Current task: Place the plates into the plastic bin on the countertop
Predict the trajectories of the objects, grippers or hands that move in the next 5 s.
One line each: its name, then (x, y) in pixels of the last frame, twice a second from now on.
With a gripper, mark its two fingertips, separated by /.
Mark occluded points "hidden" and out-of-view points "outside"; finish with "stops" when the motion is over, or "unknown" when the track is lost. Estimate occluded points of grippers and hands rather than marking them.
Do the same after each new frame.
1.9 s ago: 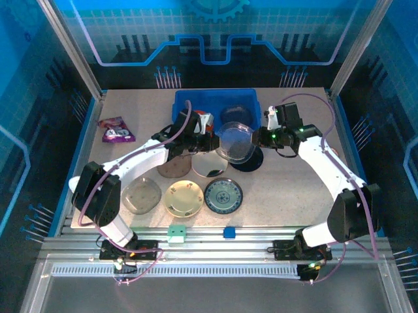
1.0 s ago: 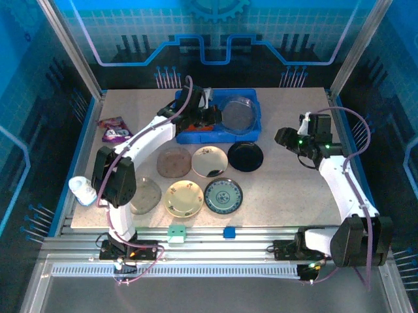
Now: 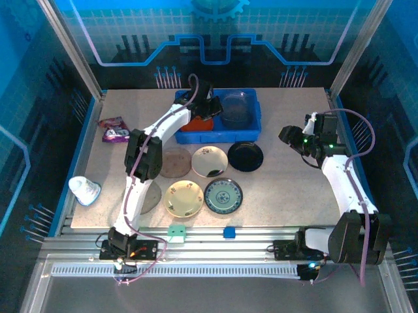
robot's left gripper: (220, 111)/(220, 111) (221, 115)/(221, 115) (218, 117)/(224, 113) (219, 111)/(225, 108) (213, 105)/(222, 101) (201, 142)/(212, 140) (205, 167)/(216, 166) (211, 163)/(221, 162) (215, 161)/(225, 159) stops
robot's right gripper: (281, 134)/(290, 140) (281, 135)/(289, 141) (278, 136)/(287, 142) (278, 135)/(286, 141) (274, 138)/(283, 144) (253, 158)/(262, 161) (248, 181)/(256, 184) (253, 169)/(261, 174) (256, 164)/(261, 168) (256, 163)/(259, 166) (256, 161)/(258, 164)

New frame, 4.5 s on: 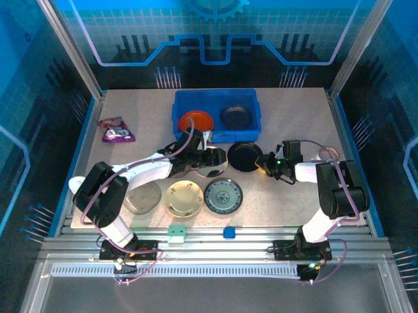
black plate: (246, 156) (248, 155) (250, 153) (253, 151) (244, 151) (235, 151) (230, 130) (216, 103) (200, 108) (197, 119) (197, 123)
robot's left gripper: (216, 160)/(226, 158) (217, 159)/(227, 157) (217, 159)/(227, 157) (216, 153)/(227, 151) (219, 151)/(229, 149) (222, 146)/(223, 145) (212, 148)/(223, 142) (181, 135)/(196, 129) (174, 143)/(189, 136) (174, 147)/(190, 139) (174, 147)/(190, 140)
robot's right gripper: (256, 163)/(259, 166) (256, 161)/(258, 164) (257, 163)/(258, 163) (266, 159)/(266, 159) (253, 161)/(254, 161) (247, 153)/(251, 156) (246, 137)/(246, 137) (233, 104)/(233, 104) (215, 109)/(215, 109) (208, 117)/(212, 119) (207, 116)/(218, 120)

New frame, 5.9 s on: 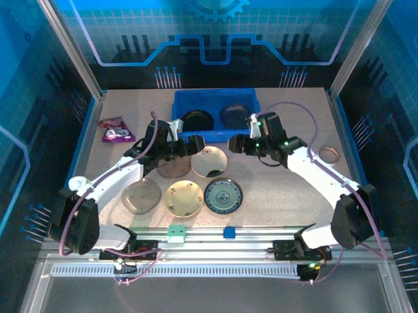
blue patterned plate: (223, 196) (223, 196) (223, 196) (223, 196) (223, 196) (229, 192) (234, 181) (231, 163) (230, 162) (232, 152) (228, 117)
robot's left gripper: (188, 148)/(204, 144) (190, 156)/(207, 153) (189, 156)/(206, 153) (190, 154)/(207, 151) (191, 155)/(207, 151) (192, 155)/(207, 151) (197, 157)/(211, 154) (210, 158)/(219, 155) (217, 156)/(217, 156) (205, 157)/(220, 152) (185, 150)/(200, 145)
robot's right gripper: (230, 145)/(242, 146) (235, 173)/(246, 174) (239, 188)/(246, 188) (238, 193)/(244, 194) (237, 196)/(241, 197) (242, 196)/(242, 196) (254, 182)/(254, 182) (248, 167)/(249, 167) (246, 164)/(248, 165) (249, 153)/(249, 153) (247, 114)/(247, 114)

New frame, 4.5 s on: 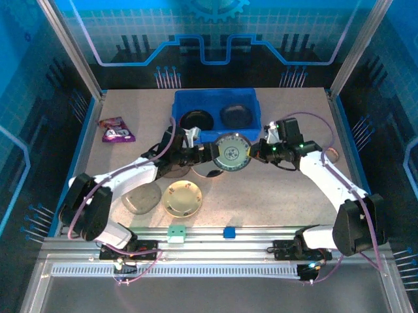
blue patterned plate: (232, 152) (228, 117) (219, 103) (205, 110) (197, 118) stops
robot's left gripper: (206, 157)/(220, 153) (185, 149)/(200, 145) (183, 154)/(198, 149) (183, 154)/(198, 149) (183, 155)/(198, 150) (183, 155)/(198, 150) (183, 155)/(198, 150) (183, 156)/(198, 150) (184, 157)/(199, 152) (189, 163)/(204, 158) (190, 164)/(205, 159)
robot's right gripper: (249, 154)/(249, 154) (247, 115)/(247, 115) (234, 103)/(234, 103) (219, 111)/(219, 111) (209, 118)/(210, 119) (209, 119)/(218, 122) (212, 103)/(226, 104) (222, 123)/(234, 123) (228, 155)/(235, 156) (226, 161)/(233, 163) (225, 165)/(231, 167)

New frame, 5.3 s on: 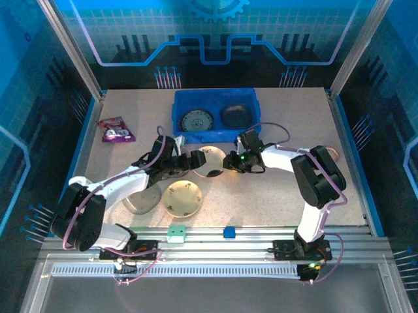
cream plate with dark patch: (210, 162) (209, 162) (208, 161) (212, 164) (214, 165) (214, 162) (218, 141) (225, 100) (216, 105) (207, 109) (201, 115)
robot's left gripper: (190, 164)/(205, 159) (190, 164)/(205, 160) (189, 165)/(205, 160) (189, 165)/(204, 161) (194, 165)/(201, 163) (201, 161)/(201, 161) (191, 160)/(206, 155) (189, 163)/(205, 158) (189, 160)/(205, 156) (188, 163)/(204, 158) (185, 163)/(202, 158)
robot's right gripper: (224, 167)/(229, 168) (222, 166)/(226, 168) (223, 164)/(224, 165) (232, 165)/(233, 165) (229, 170)/(229, 170) (229, 167)/(229, 167) (232, 145)/(233, 145) (239, 104)/(239, 104) (229, 105)/(230, 105) (220, 113)/(221, 113) (213, 119)/(214, 119)

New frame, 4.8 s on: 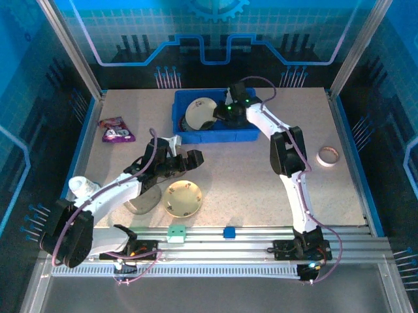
cream plate with dark patch: (202, 113) (199, 118) stops
robot's left gripper: (187, 163)/(203, 158) (185, 163)/(201, 158) (184, 164)/(201, 159) (179, 163)/(196, 157) (172, 160)/(189, 154) (167, 159)/(183, 152) (154, 152)/(167, 148) (153, 160)/(162, 156) (152, 163)/(160, 159) (157, 163)/(160, 162) (161, 162)/(161, 162)
robot's right gripper: (214, 116)/(214, 117) (211, 116)/(216, 118) (211, 118)/(218, 120) (213, 117)/(215, 118) (211, 119)/(212, 120) (208, 113)/(212, 114) (199, 146)/(203, 146) (200, 148)/(204, 148) (201, 151)/(206, 151) stops

